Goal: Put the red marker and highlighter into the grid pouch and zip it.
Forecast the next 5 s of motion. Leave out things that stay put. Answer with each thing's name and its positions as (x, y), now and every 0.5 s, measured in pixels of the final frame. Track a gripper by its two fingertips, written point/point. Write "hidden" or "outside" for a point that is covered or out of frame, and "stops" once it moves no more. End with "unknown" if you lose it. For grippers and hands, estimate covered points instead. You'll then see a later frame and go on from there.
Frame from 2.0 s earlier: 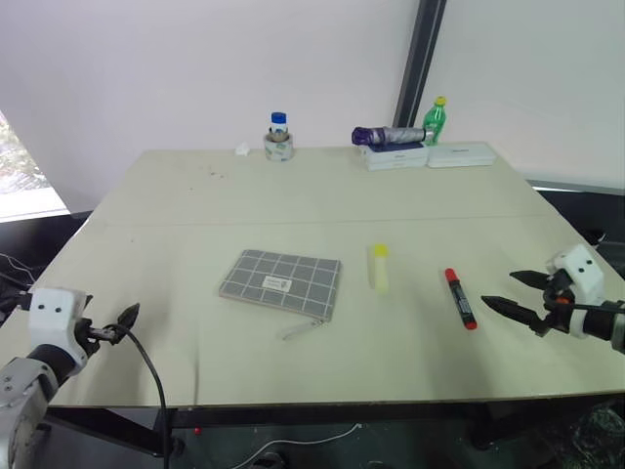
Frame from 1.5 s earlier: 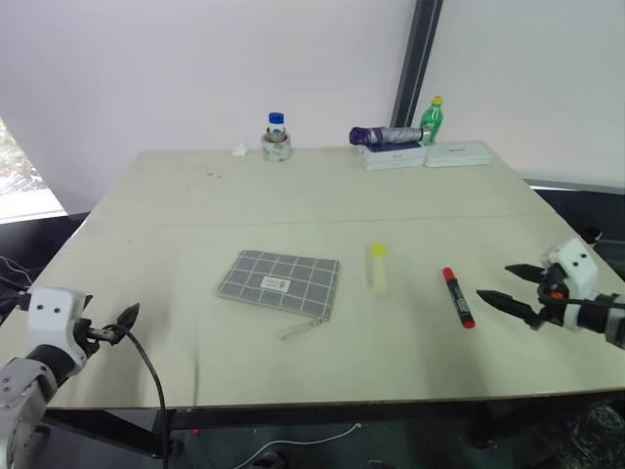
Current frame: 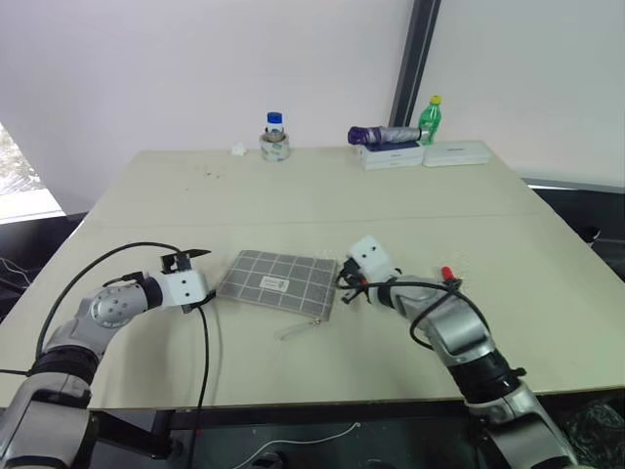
gray grid zipper pouch: (279, 283) (273, 279) (270, 281) (265, 280) (262, 281) (262, 281) (262, 280) (258, 284) (255, 288) (260, 276) (270, 256)
left gripper: (212, 251)/(219, 290) (227, 256)/(228, 302) (237, 265)/(237, 312) (249, 301)/(249, 309) (217, 283)/(227, 324) (177, 269)/(188, 308) (206, 265)/(207, 308) (217, 272)/(215, 312) (227, 280)/(223, 317) (240, 285)/(239, 293) (251, 268)/(253, 272)
right gripper: (336, 284)/(340, 276) (320, 280)/(324, 274) (317, 278)/(321, 272) (312, 280)/(316, 274) (314, 279)/(318, 273) (311, 280)/(315, 274) (314, 275)/(318, 268) (308, 277)/(311, 270) (301, 280)/(304, 273) (316, 269)/(325, 257) (342, 250)/(362, 229)

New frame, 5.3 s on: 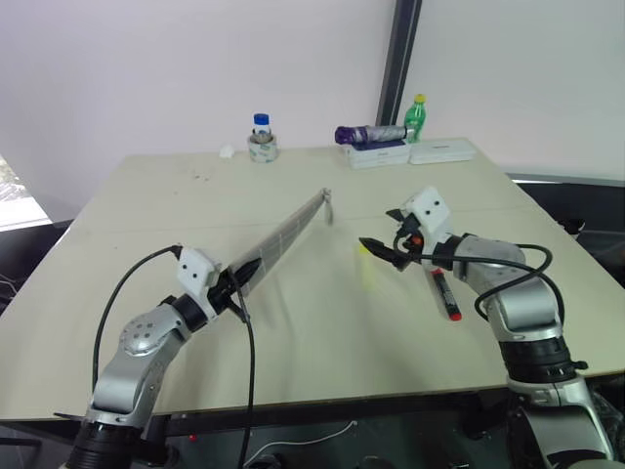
gray grid zipper pouch: (276, 244) (286, 251) (291, 253) (297, 250) (300, 244) (298, 242) (296, 241) (300, 240) (303, 240) (310, 249) (315, 273)
yellow highlighter: (368, 265) (368, 265) (368, 265) (371, 265) (372, 264) (373, 262) (373, 260) (365, 235) (356, 232) (355, 248) (343, 285)
left gripper: (258, 257)/(262, 259) (266, 263)/(269, 265) (270, 264)/(273, 266) (277, 263)/(280, 265) (280, 259)/(284, 262) (277, 258)/(280, 261) (273, 256)/(277, 260) (275, 257)/(279, 261) (277, 257)/(281, 261) (283, 260)/(287, 266) (296, 283)/(297, 289)
right gripper: (358, 238)/(385, 212) (340, 228)/(362, 211) (318, 236)/(326, 229) (281, 267)/(284, 263) (281, 278)/(285, 274) (324, 274)/(329, 270) (366, 270)/(373, 267) (370, 252)/(381, 243) (362, 249)/(376, 237) (363, 265)/(375, 251) (350, 295)/(360, 279)

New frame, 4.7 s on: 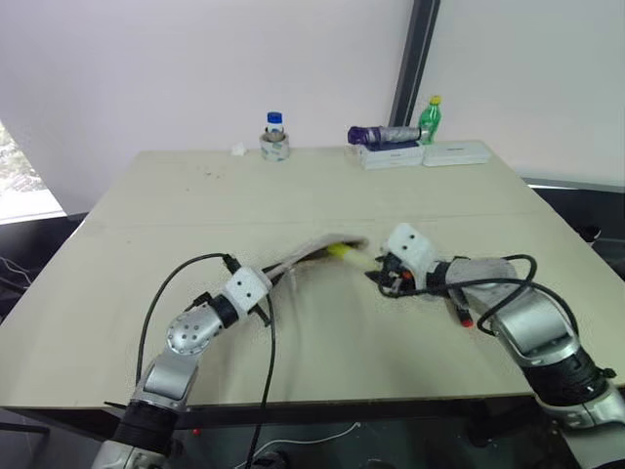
gray grid zipper pouch: (314, 254) (315, 285) (321, 276) (329, 265) (336, 254) (338, 263) (341, 274) (344, 269) (348, 244) (353, 219) (343, 226)
yellow highlighter: (355, 258) (335, 304) hidden hidden hidden hidden hidden hidden hidden hidden hidden
red and black marker: (457, 296) (457, 296) (449, 286) (440, 273) (431, 260) (389, 271) (362, 285) (350, 291) hidden hidden hidden
left gripper: (287, 263)/(290, 269) (303, 296)/(301, 303) (304, 287)/(303, 294) (304, 275)/(306, 281) (305, 263)/(308, 269) (312, 273)/(313, 279) (321, 285)/(320, 292) (325, 281)/(325, 287) (327, 258)/(329, 262) (329, 234)/(333, 237) (321, 237)/(325, 240)
right gripper: (364, 274)/(375, 259) (341, 309)/(351, 292) (364, 301)/(375, 280) (401, 286)/(409, 272) (437, 271)/(444, 263) (398, 279)/(403, 271) (368, 288)/(370, 281) (356, 295)/(363, 265) (341, 277)/(357, 250) (325, 259)/(352, 235) (361, 226)/(369, 219)

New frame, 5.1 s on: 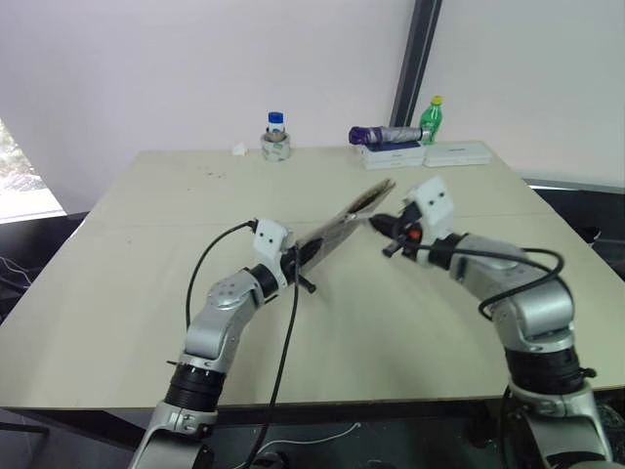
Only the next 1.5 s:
gray grid zipper pouch: (341, 228) (336, 246) (331, 265) (328, 279)
left gripper: (319, 237)/(323, 240) (296, 251)/(304, 260) (271, 267)/(284, 284) (233, 277)/(253, 293)
right gripper: (368, 220)/(372, 216) (387, 227)/(399, 216) (396, 246)/(419, 224) (408, 260)/(436, 233)

